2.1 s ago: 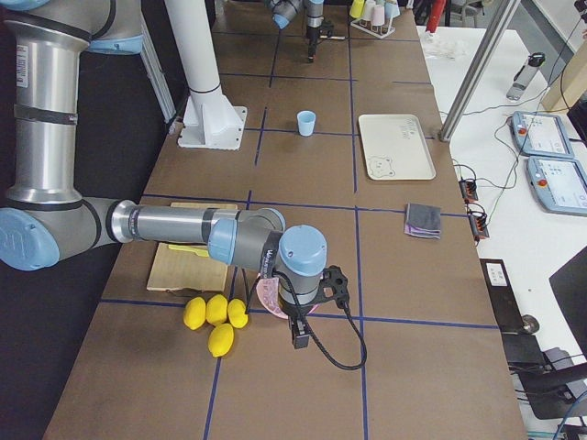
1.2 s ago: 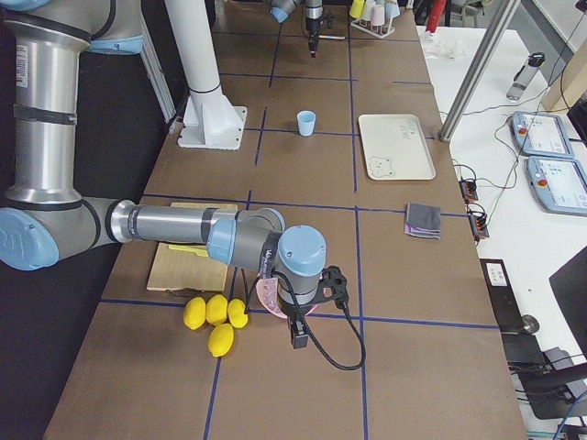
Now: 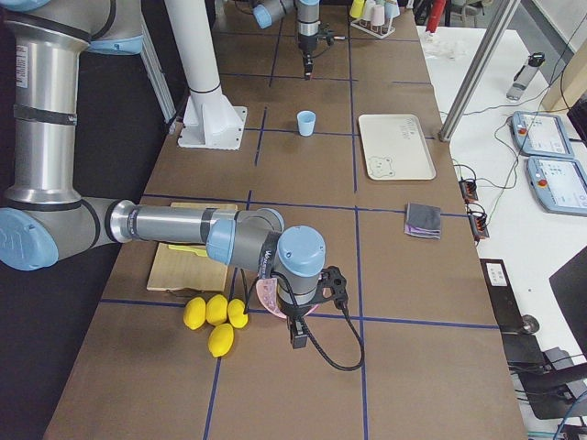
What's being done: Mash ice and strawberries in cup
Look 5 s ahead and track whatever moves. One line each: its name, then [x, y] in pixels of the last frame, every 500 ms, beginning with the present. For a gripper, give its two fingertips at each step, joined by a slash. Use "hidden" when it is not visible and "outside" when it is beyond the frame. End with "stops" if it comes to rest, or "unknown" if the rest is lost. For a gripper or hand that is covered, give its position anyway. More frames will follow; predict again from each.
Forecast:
red strawberry: [307, 77] [308, 95] [308, 107] hidden hidden hidden hidden hidden hidden hidden hidden
robot's left gripper: [306, 77]/[307, 81] [305, 99]/[307, 103] [306, 106]/[307, 110] [305, 101]/[308, 111] [306, 91]/[308, 103] [323, 64]/[323, 76] [342, 31]/[340, 42] [344, 21]/[342, 30] [337, 28]/[335, 36] [333, 31]/[331, 37] [331, 32]/[330, 38]

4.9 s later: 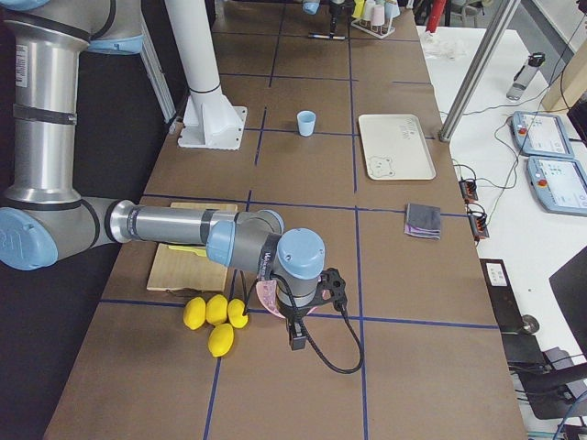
steel muddler with black tip: [327, 37] [327, 37] [327, 37] [327, 36] [328, 36] [332, 34] [343, 28] [352, 27] [355, 36] [339, 58] [319, 74]
robot's left gripper: [331, 32]/[330, 38] [331, 33]/[330, 38] [331, 33]/[330, 38] [331, 34]/[330, 38] [330, 36]/[330, 38] [335, 33]/[335, 35] [349, 26]/[347, 27] [359, 22]/[356, 24] [362, 34]/[357, 35] [351, 52]/[344, 52] [313, 73]/[306, 73]

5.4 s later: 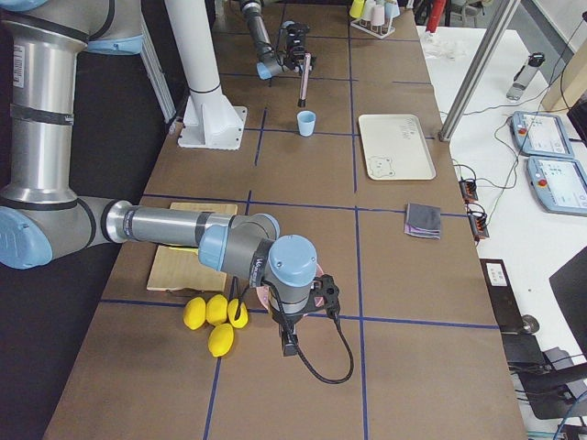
steel muddler with black tip: [305, 81] [308, 85] [312, 89] [310, 95] [310, 97] [311, 97] [313, 95] [321, 85] [319, 77] [322, 65] [332, 48]
robot's left gripper: [309, 74]/[302, 74] [315, 77]/[308, 77] [316, 82]/[310, 82] [313, 87]/[306, 87] [313, 92]/[307, 93] [314, 92]/[308, 93] [316, 86]/[310, 87] [325, 78]/[319, 79] [324, 69]/[318, 69] [326, 67]/[320, 67] [339, 47]/[334, 49]

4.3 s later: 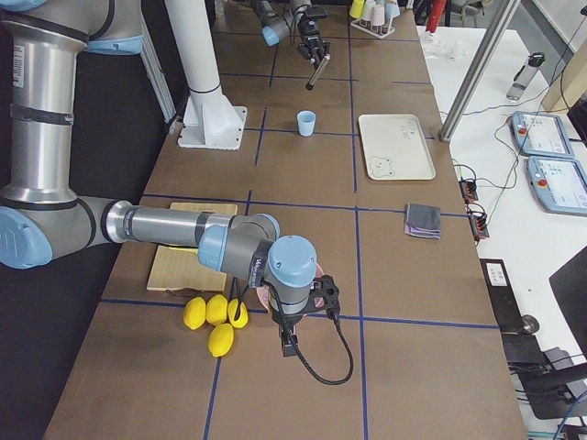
steel muddler with black tip: [318, 72] [328, 55] [336, 38] [328, 26] [320, 14] [317, 17] [314, 23] [311, 29] [310, 33] [310, 37] [313, 39]
robot's left gripper: [324, 68]/[318, 69] [333, 57]/[328, 58] [345, 35]/[340, 37] [343, 18]/[339, 21] [327, 12]/[325, 14] [317, 12]/[316, 15] [318, 19]/[318, 22] [315, 27]/[315, 30] [313, 33]/[312, 36] [315, 36]/[315, 39] [318, 38]/[317, 41]

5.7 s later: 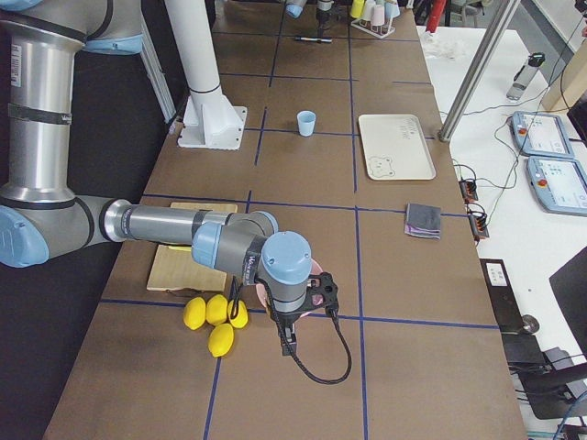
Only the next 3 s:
robot's left gripper: [319, 33]/[318, 43] [321, 33]/[318, 42] [326, 17]/[322, 25] outside outside stops

